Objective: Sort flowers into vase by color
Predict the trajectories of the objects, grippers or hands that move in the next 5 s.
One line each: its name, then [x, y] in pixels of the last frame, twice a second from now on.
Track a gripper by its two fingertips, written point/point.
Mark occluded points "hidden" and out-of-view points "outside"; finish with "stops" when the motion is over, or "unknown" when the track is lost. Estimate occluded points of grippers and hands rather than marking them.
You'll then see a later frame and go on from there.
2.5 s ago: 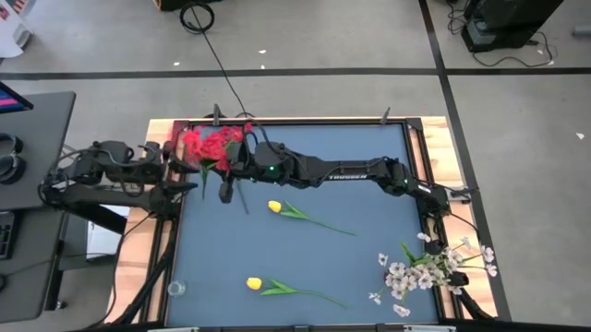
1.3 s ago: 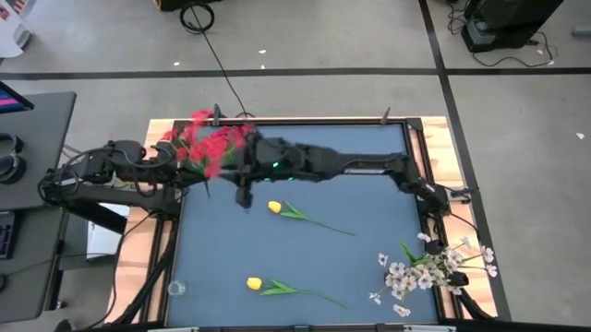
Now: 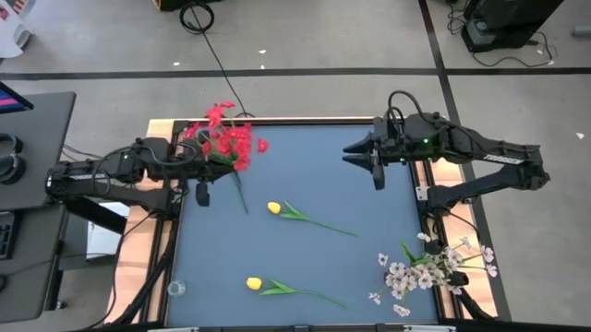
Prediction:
red flower bunch with leaves: [224, 144] [223, 145] [214, 163] [178, 206] [144, 237] [144, 255] [144, 272] [147, 277] [153, 278] [151, 282] [149, 281]
robot's left gripper: [240, 167]/[240, 168] [240, 167]/[240, 167] [236, 171]/[236, 171] [199, 238]/[199, 238] [143, 264]/[143, 264] [138, 295]/[138, 295] [153, 291]/[153, 291] [169, 290]/[159, 294] [170, 290]/[156, 295] [163, 289]/[136, 298] [167, 285]/[139, 296]

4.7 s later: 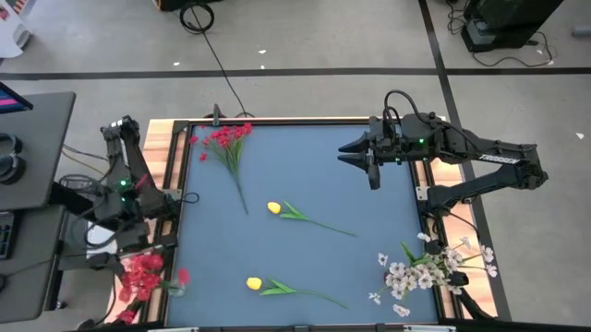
yellow tulip: [305, 217] [305, 217] [305, 217] [305, 217] [305, 217] [305, 217] [305, 217] [305, 217] [305, 217] [305, 217] [282, 185]
robot's left gripper: [156, 285]/[127, 295] [164, 284]/[133, 295] [158, 274]/[126, 289] [194, 230]/[176, 255] [224, 193]/[217, 218] [251, 177]/[251, 198] [250, 177]/[251, 198] [236, 180]/[237, 198] [231, 184]/[235, 200] stops
robot's right gripper: [338, 158]/[339, 150] [338, 158]/[339, 150] [337, 157]/[338, 149] [337, 156]/[338, 148] [337, 156]/[338, 148] [336, 152]/[336, 145] [303, 172]/[305, 167] [293, 206]/[297, 201] [308, 227]/[312, 218] [307, 220]/[309, 216] [287, 201]/[287, 201]

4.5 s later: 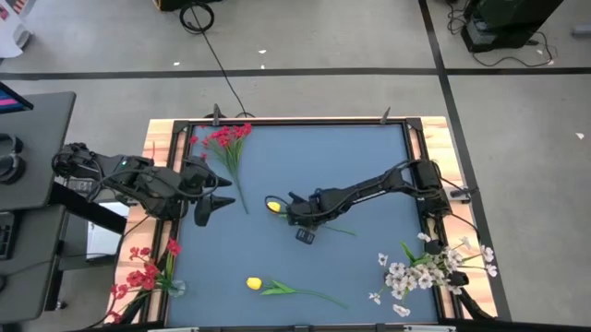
yellow tulip: [305, 217] [282, 185] [269, 173] [262, 173] [254, 173] [249, 173] [248, 172] [246, 176] [212, 190] [166, 237] [158, 281]
robot's left gripper: [231, 184]/[234, 200] [230, 183]/[233, 200] [241, 171]/[243, 189] [257, 175]/[257, 191] [260, 177]/[260, 180] [254, 181]/[254, 181] [253, 180]/[253, 180] [251, 182]/[251, 182] [222, 199]/[222, 199] [163, 248]/[162, 248] [159, 299]/[159, 299]
robot's right gripper: [307, 220]/[309, 216] [287, 201]/[287, 201] [258, 180]/[258, 180] [256, 181]/[256, 181] [256, 185]/[256, 184] [278, 179]/[281, 174] [333, 166]/[334, 158] [339, 165]/[341, 156] stops

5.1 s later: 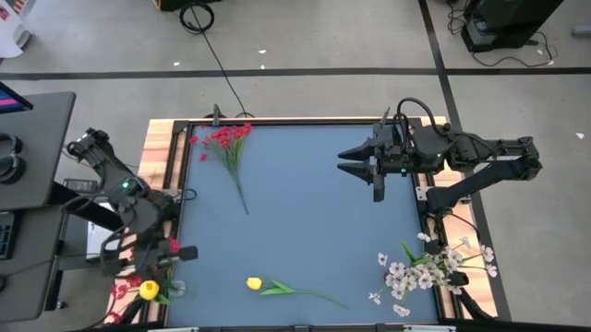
yellow tulip: [158, 290] [155, 284] [154, 283] [153, 287] [149, 291] [145, 295] [141, 300] [157, 303] stops
robot's left gripper: [157, 301]/[156, 301] [162, 283]/[162, 283] [158, 284]/[158, 284] [153, 293]/[153, 293] [150, 294]/[149, 294] [144, 298]/[140, 299] [146, 307]/[143, 308] [155, 303]/[141, 307] [150, 296]/[129, 302] [196, 233]/[184, 250] [228, 162]/[235, 168]

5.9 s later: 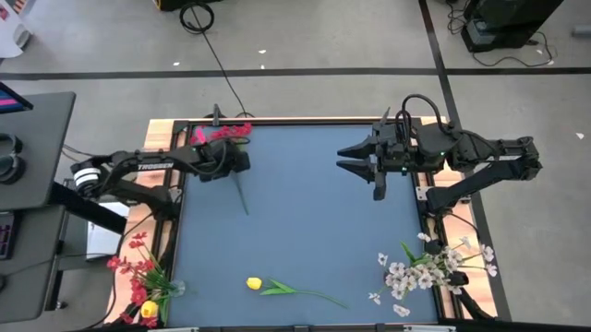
red flower bunch with long stem: [228, 158] [228, 157] [231, 154] [247, 142] [239, 174] [140, 251] [115, 279] [117, 284] [121, 288] [128, 290] [135, 292]
robot's left gripper: [229, 171]/[242, 167] [228, 175]/[240, 172] [235, 172]/[235, 172] [242, 165]/[242, 165] [229, 198]/[229, 198] [159, 270]/[158, 270] [149, 290]/[148, 290] [143, 292]/[142, 293] [149, 296]/[148, 296] [152, 297]/[150, 298] [160, 295]/[145, 300]

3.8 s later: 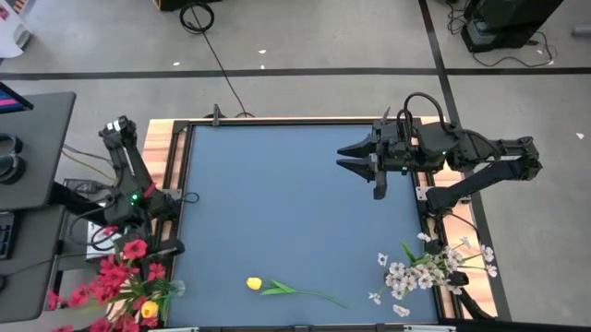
red flower bunch with long stem: [118, 287] [125, 289] [132, 291] [139, 293] [140, 290] [142, 290] stops
robot's left gripper: [145, 296]/[144, 296] [151, 296]/[151, 297] [158, 295]/[148, 299] [155, 294]/[138, 300] [154, 287]/[137, 294] [148, 268]/[129, 276] [153, 239]/[139, 248] [185, 183]/[181, 197] [215, 190]/[213, 204] [231, 200]/[230, 214] [231, 196]/[231, 210]
robot's right gripper: [337, 162]/[338, 152] [337, 162]/[338, 152] [337, 162]/[338, 152] [337, 162]/[338, 152] [337, 162]/[338, 152] [337, 162]/[338, 152] [337, 162]/[338, 152] [337, 162]/[338, 152] [337, 162]/[338, 152] [316, 163]/[317, 155] [287, 248]/[289, 241]

